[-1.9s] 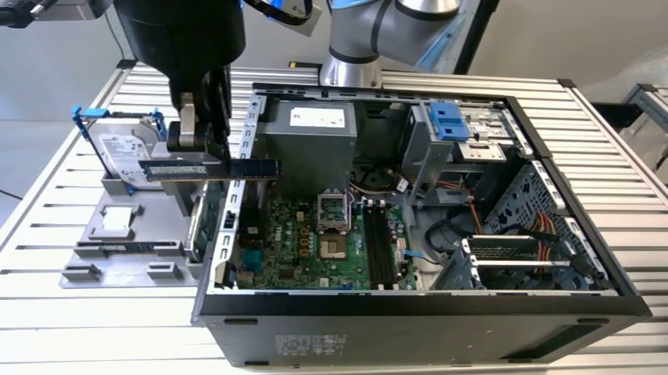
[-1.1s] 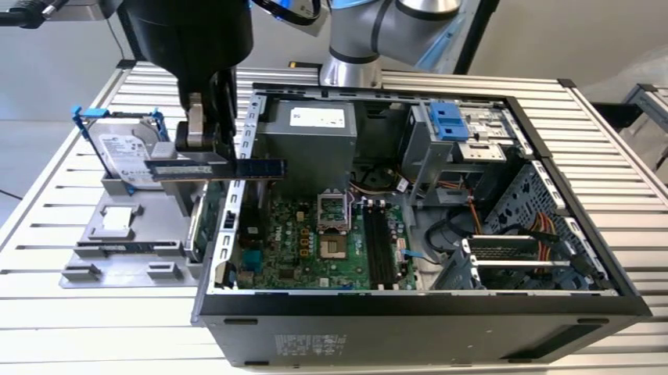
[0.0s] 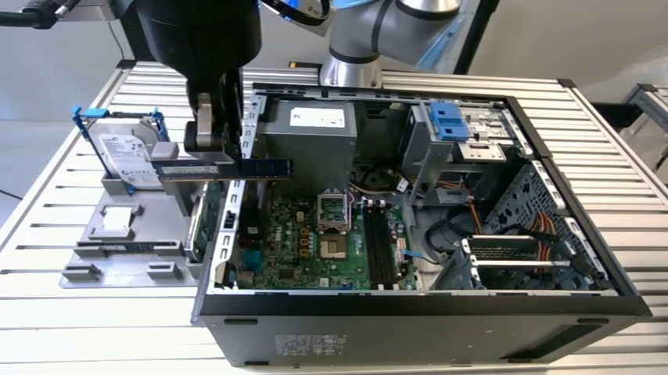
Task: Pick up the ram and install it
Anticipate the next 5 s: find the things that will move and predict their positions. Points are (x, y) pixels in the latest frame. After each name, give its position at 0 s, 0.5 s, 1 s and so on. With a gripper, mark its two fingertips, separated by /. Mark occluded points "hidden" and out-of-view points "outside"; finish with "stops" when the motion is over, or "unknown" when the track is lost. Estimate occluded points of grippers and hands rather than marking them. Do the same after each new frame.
RAM stick: (222, 170) (226, 170) (229, 170) (233, 170) (235, 170) (238, 170) (241, 169) (244, 169) (246, 169) stops
black robot gripper: (227, 166)/(228, 161) (231, 166)/(232, 161) (235, 166)/(236, 161) (238, 166)/(239, 161) (242, 166)/(243, 161) (245, 166)/(246, 161) (247, 166)/(248, 161) (250, 166)/(251, 161) (253, 165)/(254, 161) (256, 165)/(257, 160) (258, 165)/(259, 160)

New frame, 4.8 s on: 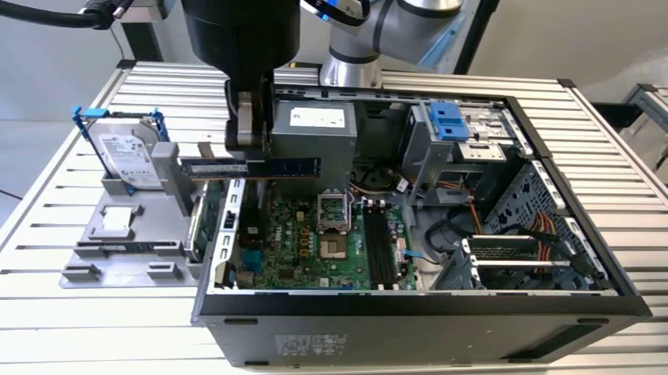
RAM stick: (250, 169) (251, 169) (254, 169) (261, 168) (267, 168) (273, 168) (282, 167) (288, 167) (293, 166) (298, 166) (304, 165)
black robot gripper: (258, 165)/(259, 160) (259, 165)/(260, 160) (261, 165)/(262, 160) (268, 165)/(269, 160) (275, 164)/(276, 160) (281, 164)/(282, 159) (289, 164)/(289, 159) (296, 163)/(296, 159) (302, 162)/(302, 158) (307, 162)/(307, 158) (313, 161)/(313, 157)

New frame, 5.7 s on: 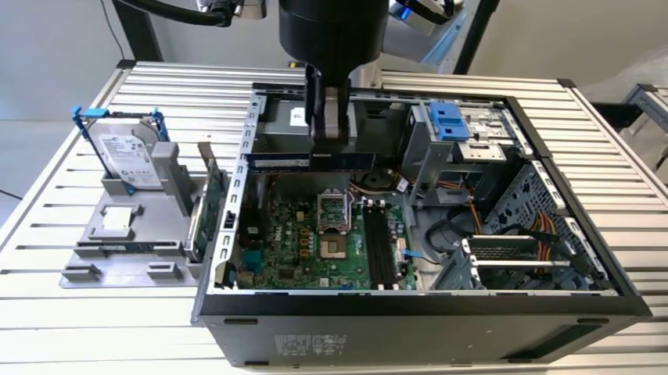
RAM stick: (311, 164) (317, 163) (323, 161) (329, 161) (335, 160) (340, 159) (346, 158) (351, 158) (355, 157) stops
black robot gripper: (320, 160)/(320, 156) (326, 159)/(326, 155) (332, 158)/(332, 154) (338, 157)/(338, 153) (344, 156)/(344, 152) (351, 155)/(350, 151) (357, 154)/(356, 150) (362, 154)/(361, 149) (366, 153)/(365, 149) stops

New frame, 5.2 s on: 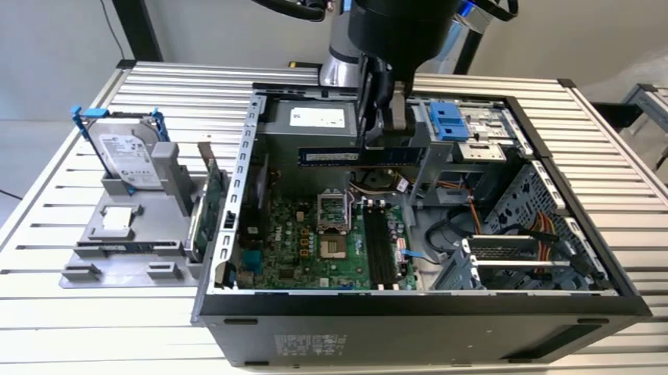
RAM stick: (361, 157) (362, 157) (364, 156) (366, 156) (371, 156) (375, 154) (379, 151) (381, 147) (383, 142) (385, 140) (387, 139)
black robot gripper: (372, 153)/(371, 149) (373, 153)/(372, 148) (375, 152)/(374, 148) (377, 152)/(376, 148) (382, 151)/(381, 147) (387, 150)/(386, 146) (391, 147)/(390, 143) (393, 142)/(392, 138) (395, 138)/(394, 134) stops

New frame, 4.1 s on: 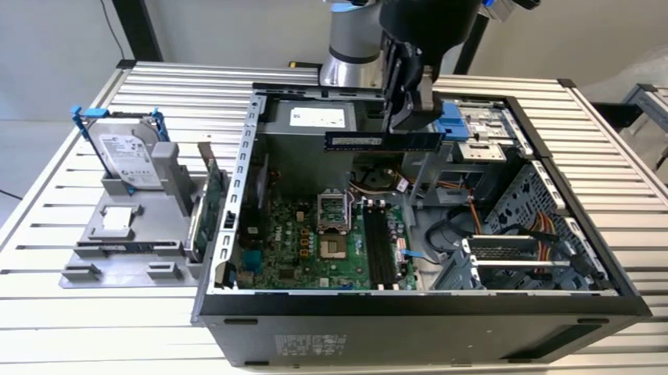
RAM stick: (383, 142) (385, 140) (388, 139) (391, 139) (394, 139) (396, 139) (400, 139) stops
black robot gripper: (396, 138)/(395, 133) (397, 136)/(396, 132) (400, 135)/(399, 131) (404, 134)/(403, 130) (406, 134)/(405, 130) (409, 135)/(408, 131) (412, 136)/(411, 132) stops

